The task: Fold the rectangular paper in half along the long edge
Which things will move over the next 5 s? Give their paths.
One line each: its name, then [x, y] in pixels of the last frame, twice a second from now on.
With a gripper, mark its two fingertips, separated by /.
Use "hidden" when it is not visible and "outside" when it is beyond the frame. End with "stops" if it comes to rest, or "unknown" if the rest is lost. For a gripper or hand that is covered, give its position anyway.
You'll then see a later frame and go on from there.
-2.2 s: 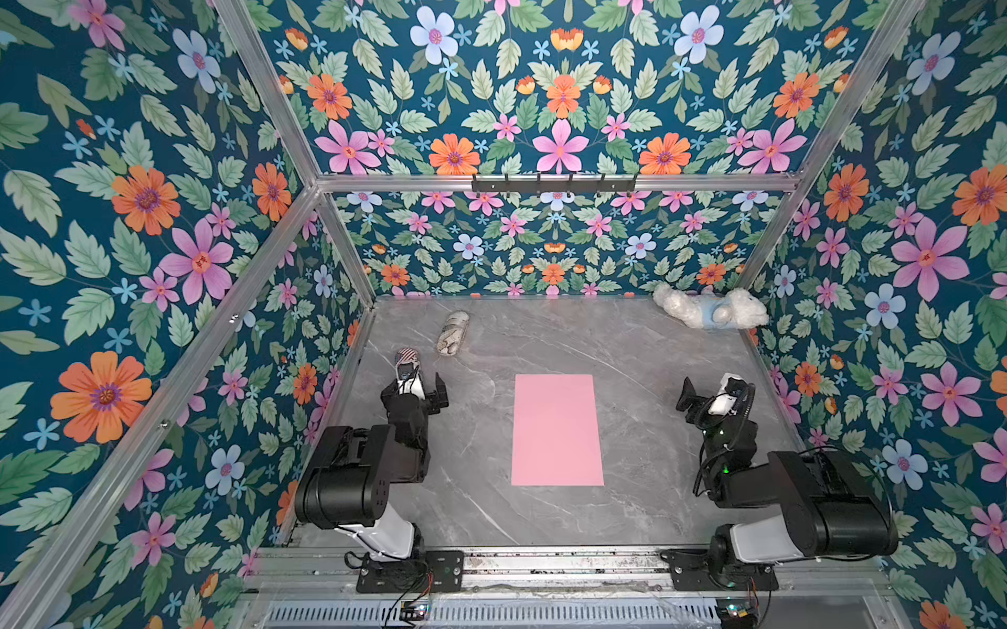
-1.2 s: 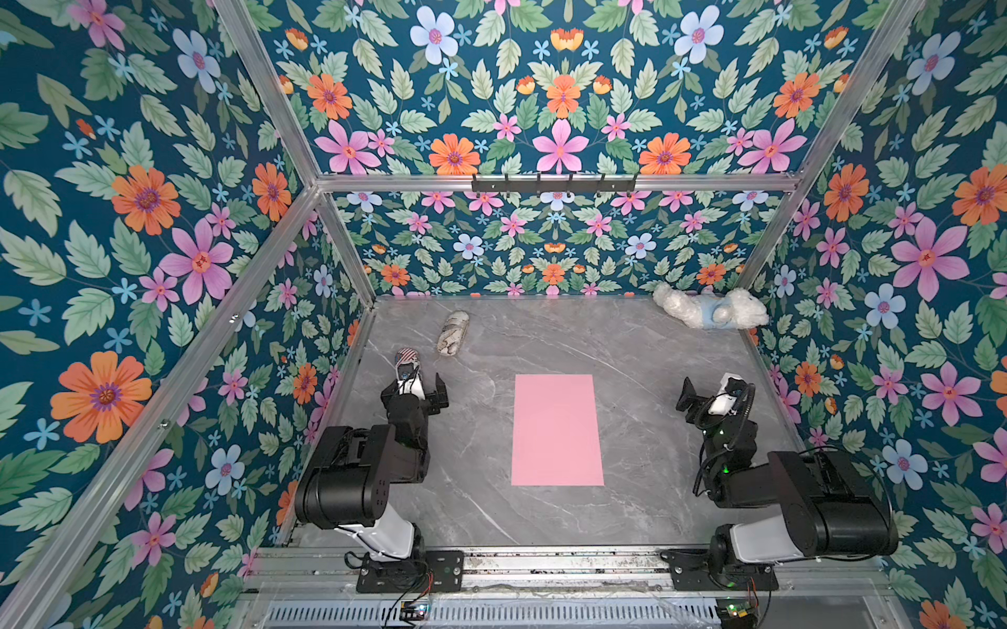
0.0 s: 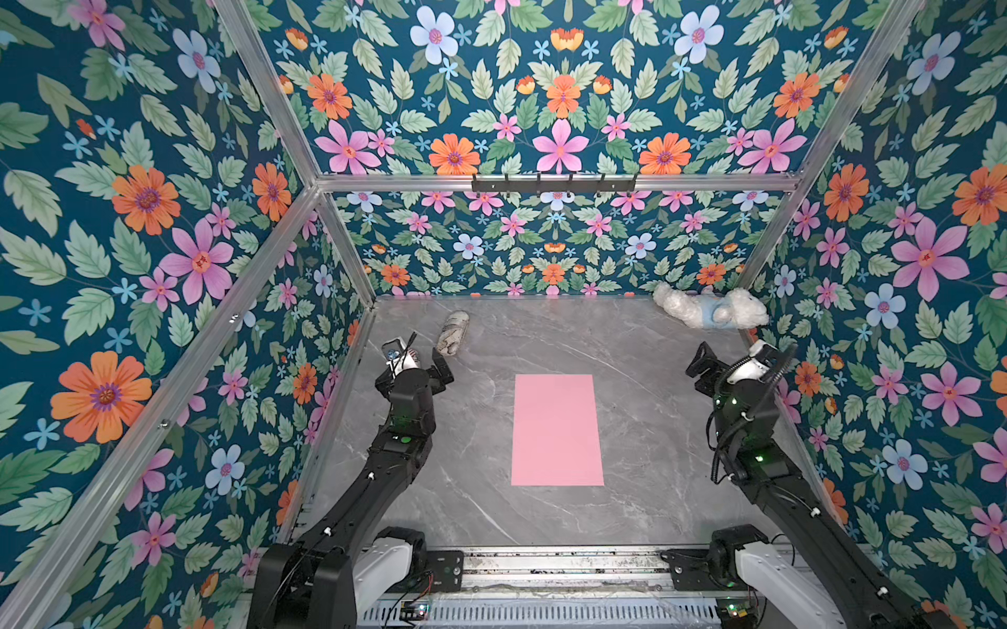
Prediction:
robot's left gripper: [393, 366]/[434, 350] [408, 365]/[442, 345] [420, 388]/[456, 371] [480, 415]/[502, 409] [496, 419]/[515, 414] [501, 429]/[517, 426] [510, 430]/[514, 429] [513, 428]/[514, 428] stops
robot's right gripper: [702, 345]/[740, 364] [687, 343]/[720, 365] [664, 374]/[700, 392] [624, 400]/[642, 407] [602, 420]/[622, 426] [592, 428]/[611, 433] [587, 427]/[606, 432] [582, 424]/[602, 429] [577, 425]/[596, 429] stops

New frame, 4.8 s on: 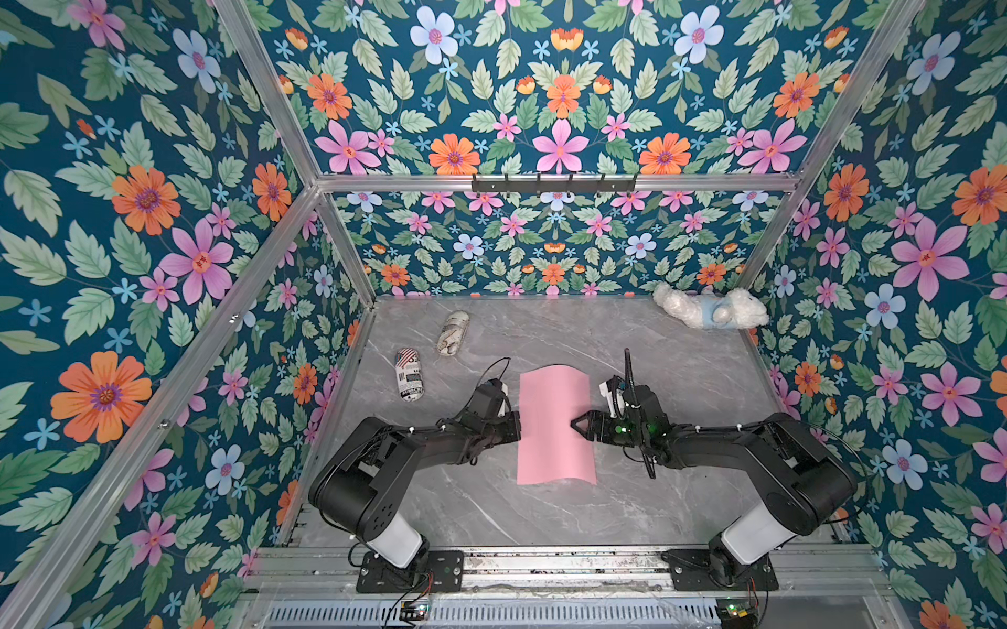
pink rectangular paper: [555, 425] [557, 423] [554, 420] [555, 420] [565, 425] [581, 431] [582, 432] [577, 431] stops
robot's right gripper: [572, 425]/[591, 429] [569, 424]/[590, 428] [565, 419]/[584, 424] [561, 417]/[579, 423] [568, 415]/[589, 421] [584, 409]/[607, 416] [599, 413]/[625, 420] [593, 412]/[617, 418] [589, 414]/[612, 420] [592, 413]/[617, 421] [594, 420]/[621, 429]

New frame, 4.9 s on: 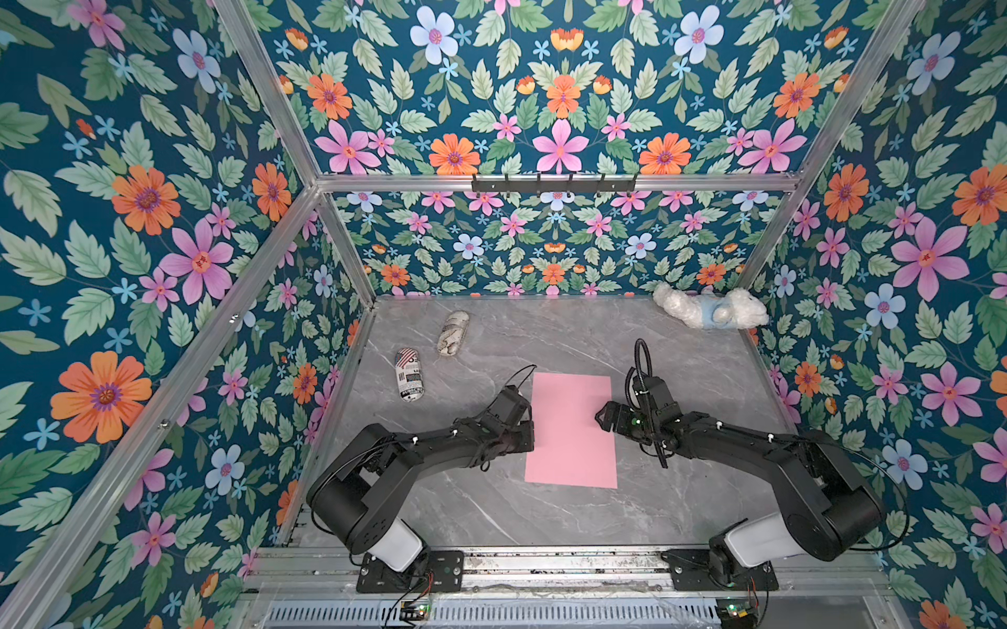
robot's right gripper: [596, 419]/[624, 428] [590, 420]/[617, 430] [586, 417]/[611, 427] [584, 416]/[607, 426] [580, 416]/[602, 424] [575, 415]/[597, 423] [573, 417]/[592, 426] [570, 414]/[587, 424] [568, 414]/[585, 423] [564, 411]/[580, 420] [558, 408]/[573, 416]

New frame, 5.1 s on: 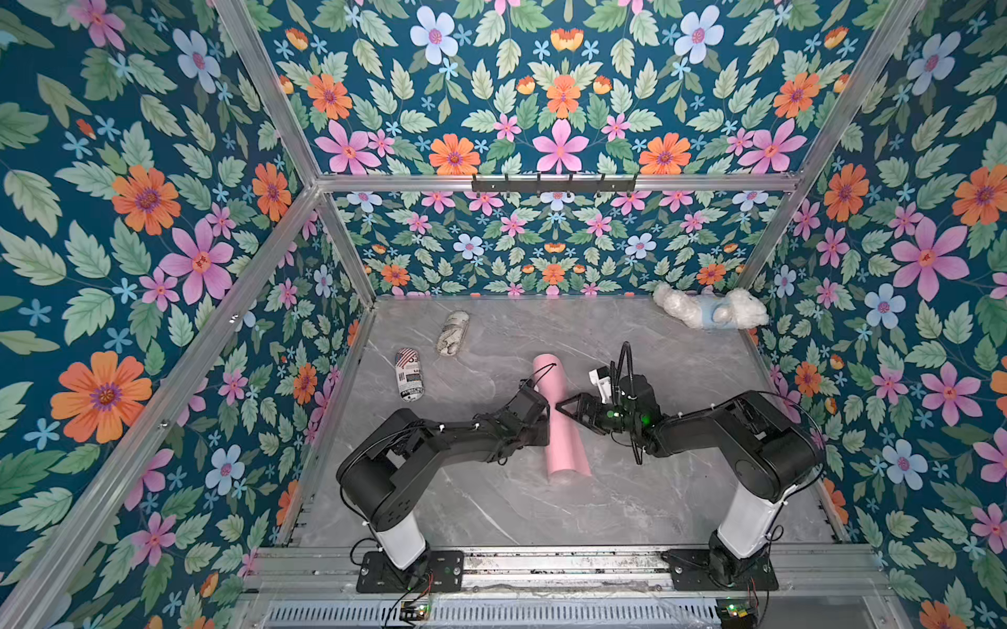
pink rectangular paper: [559, 417] [554, 414] [560, 414] [559, 414] [558, 416] [556, 411] [561, 373] [565, 339] stops
robot's left gripper: [541, 431]/[542, 431] [543, 431]/[544, 431] [543, 431]/[544, 431] [543, 430]/[544, 430] [539, 433]/[540, 433] [532, 407]/[536, 407] [490, 366]/[500, 363] [539, 352]/[548, 352] [562, 348]/[570, 349] [564, 352]/[574, 354] [571, 353]/[572, 353]
robot's right gripper: [557, 407]/[573, 416] [548, 403]/[565, 411] [553, 407]/[568, 413] [552, 410]/[561, 414] [550, 412]/[555, 415] [551, 409]/[552, 411] [566, 368]/[562, 368] [575, 337]/[571, 337] [573, 329]/[572, 330] stops

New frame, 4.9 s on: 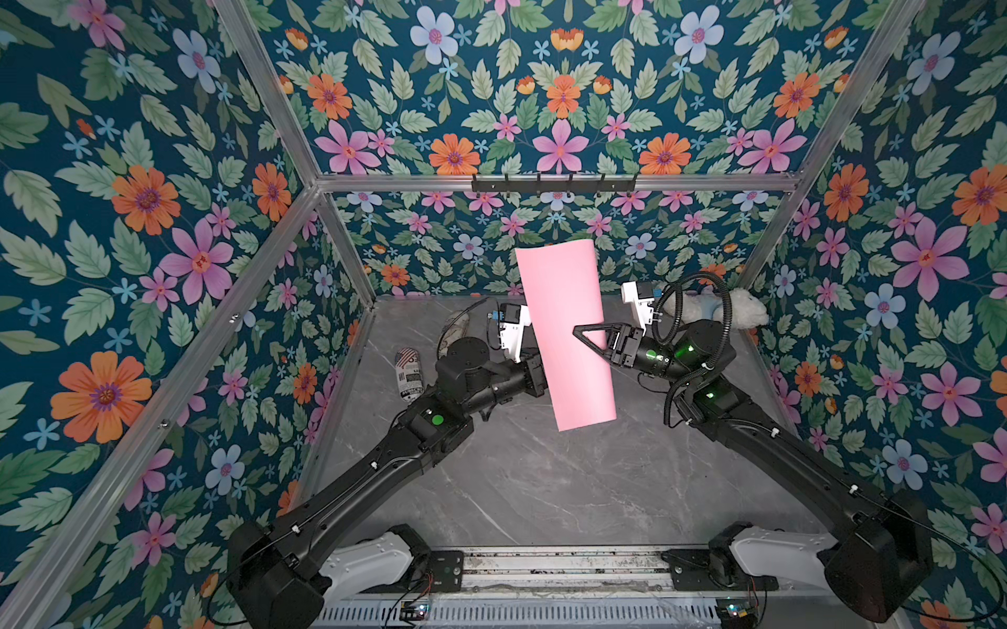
pink rectangular paper: [568, 332] [568, 333] [569, 333] [571, 333] [574, 338] [575, 339] [584, 338] [585, 348] [592, 346] [597, 338] [601, 340]
robot's right gripper: [575, 329]/[575, 330] [581, 327]/[580, 329] [580, 326]/[579, 328] [572, 330]/[574, 331] [564, 333]/[573, 334] [566, 337]/[571, 338] [576, 337]/[576, 336] [582, 346]/[577, 345] [591, 339]/[583, 338] [592, 332]/[587, 331] [599, 331]/[595, 330]

